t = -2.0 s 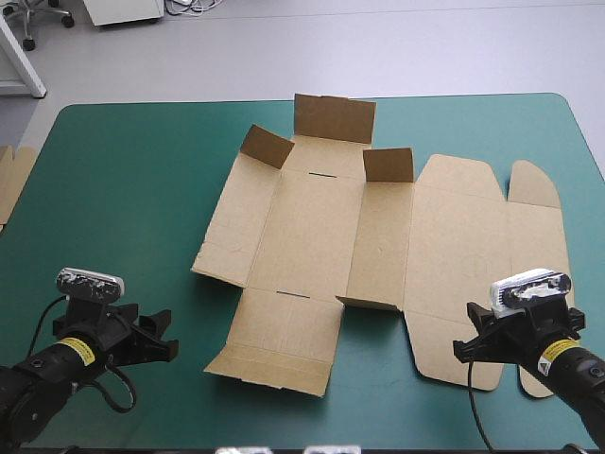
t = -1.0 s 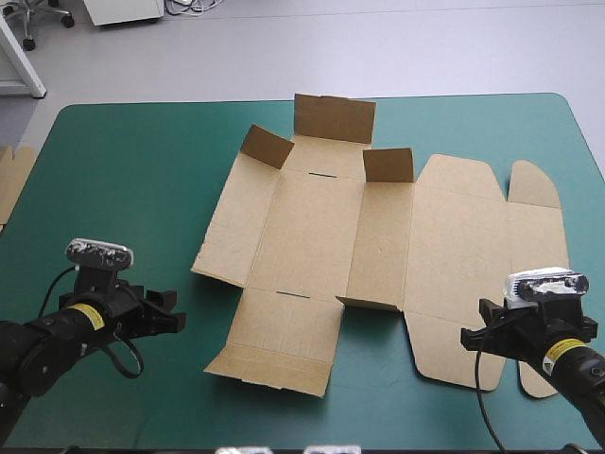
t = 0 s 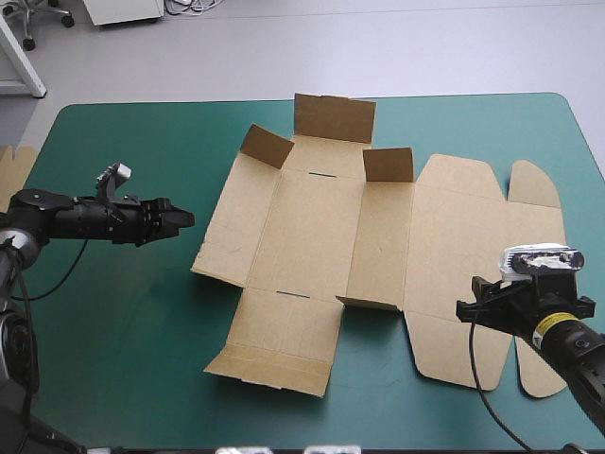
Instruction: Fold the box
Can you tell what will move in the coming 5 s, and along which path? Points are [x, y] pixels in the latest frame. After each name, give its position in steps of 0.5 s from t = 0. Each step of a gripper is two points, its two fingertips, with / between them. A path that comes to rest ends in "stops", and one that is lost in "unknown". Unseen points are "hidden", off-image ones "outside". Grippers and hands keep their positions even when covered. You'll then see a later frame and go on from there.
brown cardboard box: [380, 252] [380, 252] [380, 252] [380, 252] [382, 252] [383, 252] [366, 265] [333, 275] [302, 290] [295, 299] [303, 300]
left gripper: [194, 219]/[184, 229] [199, 225]/[186, 238] [230, 225]/[215, 236] [241, 223]/[225, 235] [242, 224]/[231, 232] [243, 225]/[238, 230] [232, 222]/[230, 225] [215, 204]/[213, 207] [202, 196]/[200, 195] [236, 185]/[233, 182] [251, 165]/[249, 161]
right gripper: [475, 280]/[514, 277] [475, 280]/[514, 277] [476, 280]/[514, 277] [477, 279]/[516, 276] [479, 278]/[518, 275] [481, 277]/[519, 274] [481, 272]/[520, 270] [480, 270]/[519, 268] [480, 269]/[519, 267] [490, 269]/[527, 265] [528, 235]/[566, 231]

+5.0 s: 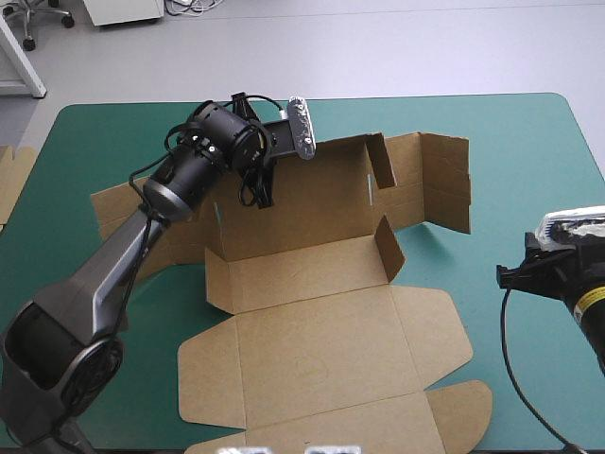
brown cardboard box: [302, 300] [310, 307] [310, 308] [310, 308] [310, 308] [310, 309] [309, 311] stops
left gripper: [251, 165]/[249, 161] [258, 186]/[257, 181] [272, 199]/[271, 194] [272, 200]/[271, 196] [272, 201]/[271, 196] [274, 201]/[273, 196] [278, 203]/[279, 197] [283, 204]/[284, 198] stops
right gripper: [528, 236]/[566, 232] [521, 209]/[560, 204] [496, 119]/[530, 114] [448, 114]/[471, 109] [425, 126]/[444, 119] [414, 142]/[431, 133] [415, 160]/[430, 151] [416, 178]/[429, 168] [423, 198]/[432, 186] [420, 221]/[430, 206] [404, 227]/[416, 215]

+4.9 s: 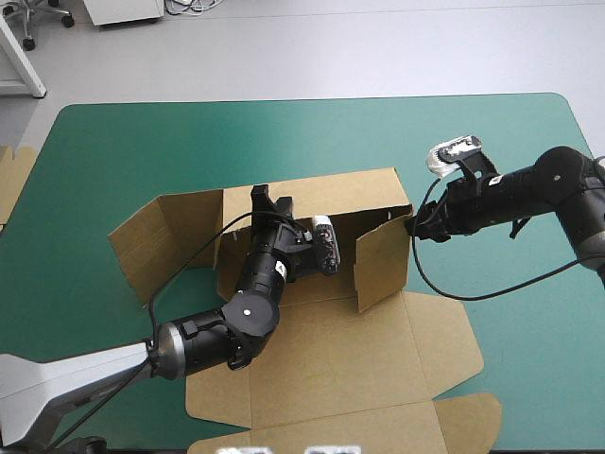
left gripper: [285, 203]/[286, 198] [285, 203]/[286, 198] [285, 203]/[286, 198] [286, 203]/[286, 198] [286, 203]/[287, 197] [286, 203]/[287, 197] [288, 201]/[289, 195] [291, 210]/[292, 193] [298, 224]/[293, 187] [322, 230]/[312, 191] [294, 214]/[294, 188]
right gripper: [406, 226]/[418, 214] [389, 235]/[399, 226] [384, 233]/[395, 224] [382, 231]/[394, 223] [382, 234]/[397, 228] [383, 237]/[401, 233] [386, 235]/[401, 233] [389, 231]/[401, 230] [388, 231]/[400, 230] [389, 227]/[401, 226] [393, 222]/[405, 221]

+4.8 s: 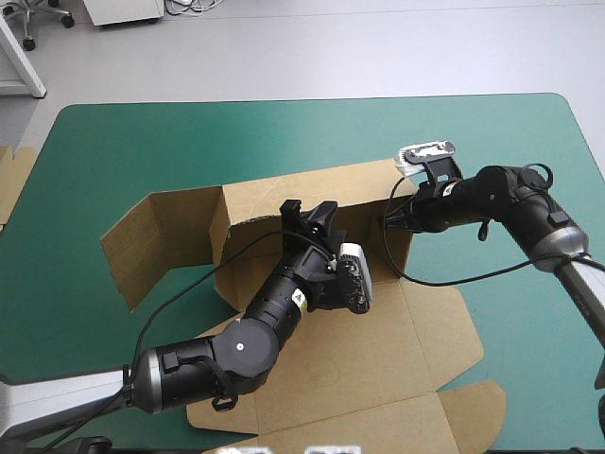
brown cardboard box: [307, 307] [312, 309] [317, 311] [325, 310] [335, 308] [345, 306] [341, 298] [338, 292] stops
left gripper: [341, 236]/[332, 203] [240, 188]/[250, 170] [138, 141]/[168, 137] [92, 143]/[131, 146] [84, 178]/[123, 182] [76, 213]/[115, 219] [77, 216]/[117, 222] [80, 217]/[120, 223] stops
right gripper: [391, 222]/[404, 221] [395, 222]/[407, 221] [398, 221]/[410, 220] [404, 216]/[415, 214] [411, 208]/[422, 206] [419, 200]/[428, 198] [411, 191]/[422, 190] [391, 186]/[411, 192] [398, 176]/[419, 173] [416, 168]/[431, 188] [407, 229]/[426, 222]

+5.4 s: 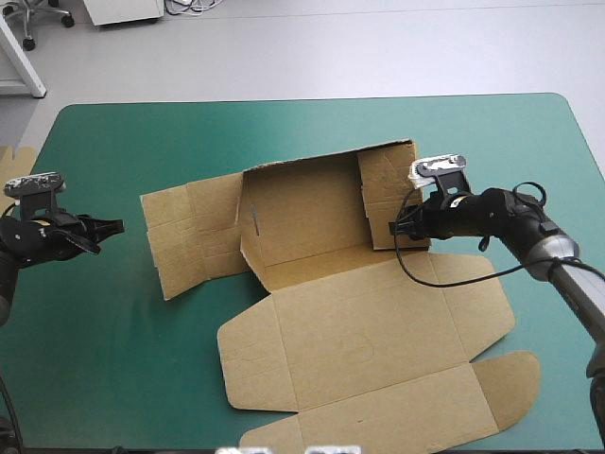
brown cardboard box: [337, 288] [340, 291] [343, 294] [346, 296] [347, 295] [348, 295] [348, 295] [348, 294] [357, 295] [363, 285] [370, 270]
right gripper: [396, 228]/[418, 227] [398, 218]/[420, 220] [400, 208]/[421, 213] [402, 197]/[423, 204] [402, 184]/[423, 193] [400, 173]/[421, 184] [387, 182]/[406, 191] [390, 196]/[409, 198] [398, 191]/[410, 190] [403, 177]/[414, 176] [414, 158]/[424, 156]

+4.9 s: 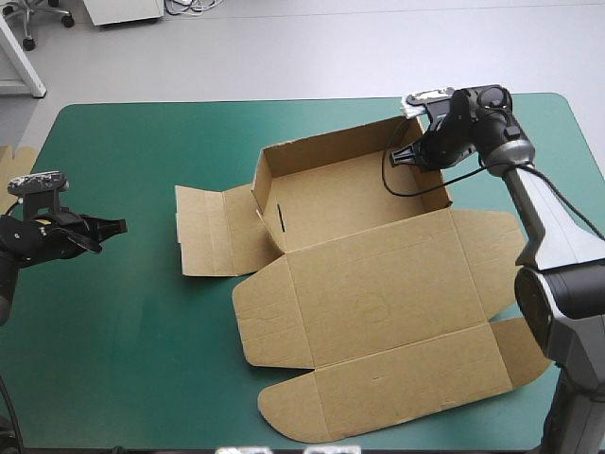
brown cardboard box: [370, 275] [370, 243] [336, 217] [332, 217] [357, 213] [366, 215] [373, 218] [372, 216] [371, 213] [356, 211] [341, 210]
left gripper: [87, 218]/[125, 225] [93, 227]/[128, 233] [130, 237]/[149, 244] [154, 218]/[157, 223] [210, 188]/[211, 193] [223, 162]/[224, 168] [227, 136]/[228, 144] [241, 133]/[242, 140] [255, 132]/[256, 138] [255, 128]/[251, 133] [253, 124]/[245, 128]
right gripper: [411, 165]/[422, 163] [424, 126]/[433, 124] [416, 104]/[425, 102] [414, 104]/[424, 102] [420, 104]/[429, 102] [420, 104]/[429, 103] [419, 105]/[428, 103] [418, 103]/[428, 101] [418, 100]/[427, 99] [413, 101]/[422, 100] [407, 101]/[417, 101]

